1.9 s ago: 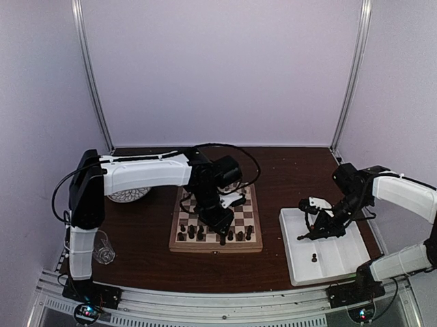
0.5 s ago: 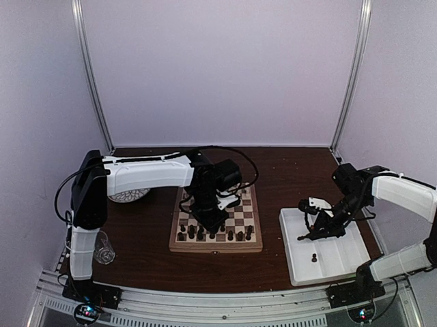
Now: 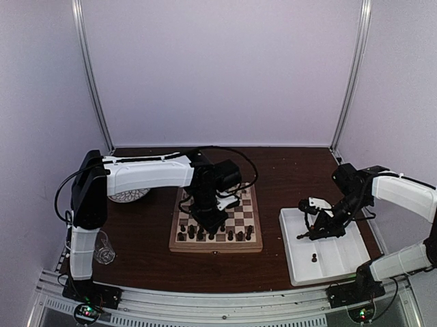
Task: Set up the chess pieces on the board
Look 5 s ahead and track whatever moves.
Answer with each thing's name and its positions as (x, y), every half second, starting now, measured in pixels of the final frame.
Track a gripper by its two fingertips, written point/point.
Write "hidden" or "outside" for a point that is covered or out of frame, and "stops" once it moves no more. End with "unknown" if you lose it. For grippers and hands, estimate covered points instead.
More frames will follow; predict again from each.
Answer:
tall dark chess piece: hidden hidden hidden hidden hidden hidden hidden hidden (303, 236) (303, 230) (303, 224)
dark pawn: (301, 236) (301, 236) (304, 241) (307, 245) (308, 247) (308, 247) (308, 247) (307, 251) stops
robot's left gripper: (211, 231)/(214, 234) (209, 230)/(215, 235) (210, 229)/(213, 232) (210, 230)/(213, 233) (206, 229)/(209, 232) (206, 227)/(210, 232) (205, 227)/(212, 233) (207, 219)/(216, 227) (207, 213)/(217, 221) (209, 213)/(218, 221) (222, 210)/(232, 216)
robot's right gripper: (311, 238)/(311, 236) (311, 239)/(311, 237) (312, 255)/(311, 253) (309, 254)/(308, 253) (308, 254)/(308, 252) (308, 254)/(308, 252) (308, 254)/(308, 252) (310, 257)/(309, 251) (310, 240)/(309, 232) (308, 239)/(307, 231) (309, 235)/(309, 232)

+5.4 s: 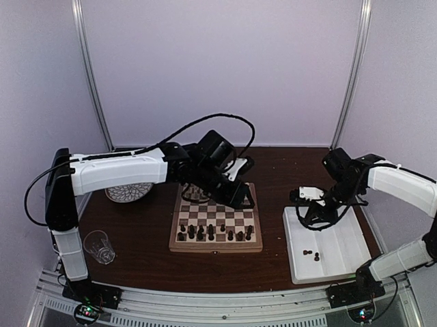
tall dark chess piece: (303, 220) (296, 217) (290, 214) (288, 214) (287, 213) (270, 213) (235, 216) (219, 225) (221, 230) (220, 235) (220, 236)
robot's left gripper: (243, 204)/(253, 207) (265, 209)/(275, 210) (279, 212)/(288, 211) (283, 215)/(289, 214) (285, 215)/(287, 215) (272, 214)/(274, 214) (227, 213)/(230, 215) (217, 222)/(219, 224) (219, 227)/(221, 229) (219, 231)/(221, 233) (220, 232)/(222, 234)
robot's right gripper: (306, 223)/(306, 220) (297, 221)/(297, 219) (293, 220)/(293, 217) (290, 218)/(290, 216) (288, 219)/(288, 216) (295, 218)/(295, 209) (300, 226)/(302, 216) stops

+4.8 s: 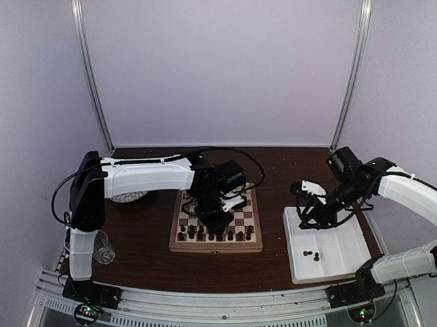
robot's left gripper: (218, 232)/(221, 234) (220, 233)/(222, 235) (219, 231)/(225, 236) (215, 213)/(223, 221) (220, 223)/(228, 230) (222, 231)/(227, 236) (224, 231)/(226, 233) (222, 231)/(224, 233) (221, 230)/(225, 235) (219, 213)/(226, 221) (222, 202)/(231, 210)
robot's right gripper: (301, 227)/(302, 217) (301, 227)/(302, 217) (301, 227)/(302, 217) (307, 231)/(307, 220) (321, 254)/(320, 243) (321, 253)/(320, 243) (321, 253)/(320, 244) (320, 254)/(319, 244) (320, 254)/(319, 244) (316, 253)/(315, 244) (314, 254)/(313, 245)

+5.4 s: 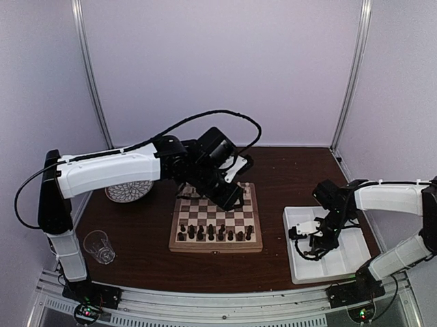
dark pawn: (307, 253) (305, 250) (304, 228) (296, 216) (296, 215) (300, 210) (302, 185) (299, 176) (298, 174) (297, 173) (278, 185)
robot's left gripper: (233, 199)/(242, 206) (243, 201)/(253, 206) (259, 209)/(269, 211) (286, 213)/(294, 213) (294, 217)/(298, 217) (296, 215)/(298, 215) (297, 187)/(298, 186) (295, 176)/(296, 175) (295, 174)/(296, 173) (294, 173)/(295, 172) (260, 181)/(267, 179)
robot's right gripper: (312, 254)/(311, 246) (308, 251)/(308, 249) (308, 230)/(308, 228) (300, 218)/(300, 216) (299, 220)/(299, 218) (305, 216)/(305, 208) (304, 183)/(304, 176) (301, 176)/(300, 172) (301, 175)/(299, 172) (300, 173)/(299, 172) (291, 174)/(291, 173)

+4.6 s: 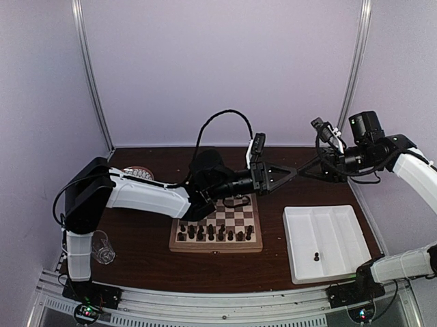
dark pawn: (297, 173) (275, 187) (251, 207) (244, 219) (242, 226) stops
robot's left gripper: (294, 174)/(295, 171) (249, 176)/(257, 174) (169, 172)/(182, 173) (156, 180)/(169, 182) (155, 182)/(169, 184) (158, 185)/(172, 188) (158, 186)/(172, 189) (159, 188)/(173, 191) (159, 188)/(174, 190) (170, 189)/(192, 196) (199, 185)/(218, 192)
robot's right gripper: (300, 173)/(299, 171) (286, 179)/(286, 178) (254, 206)/(254, 204) (245, 221)/(245, 219) (244, 227)/(244, 225) (241, 227)/(241, 225) (242, 228)/(242, 226) (242, 229)/(242, 224) (240, 227)/(240, 220) (290, 210)/(291, 202) (322, 256)/(322, 248)

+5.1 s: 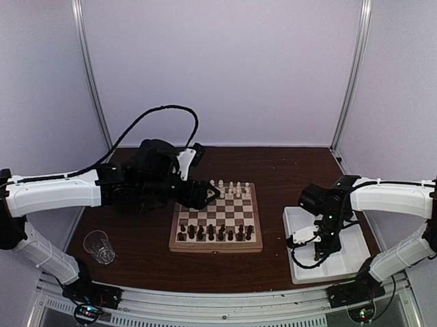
dark pawn: (317, 257) hidden hidden hidden hidden hidden hidden hidden hidden (284, 143) (287, 132)
robot's left gripper: (200, 187)/(219, 194) (202, 189)/(219, 195) (201, 190)/(219, 196) (201, 192)/(218, 198) (201, 191)/(218, 197) (201, 191)/(218, 197) (200, 191)/(217, 197) (200, 191)/(217, 197) (221, 186)/(239, 197) (261, 157)/(280, 170) (272, 136)/(290, 144)
robot's right gripper: (320, 257)/(319, 249) (318, 261)/(316, 254) (317, 259)/(314, 251) (309, 252)/(308, 248) (313, 252)/(311, 244) (317, 253)/(313, 244) (312, 249)/(309, 242) (310, 246)/(308, 243) (299, 183)/(300, 181) (288, 138)/(288, 139) (292, 125)/(291, 127)

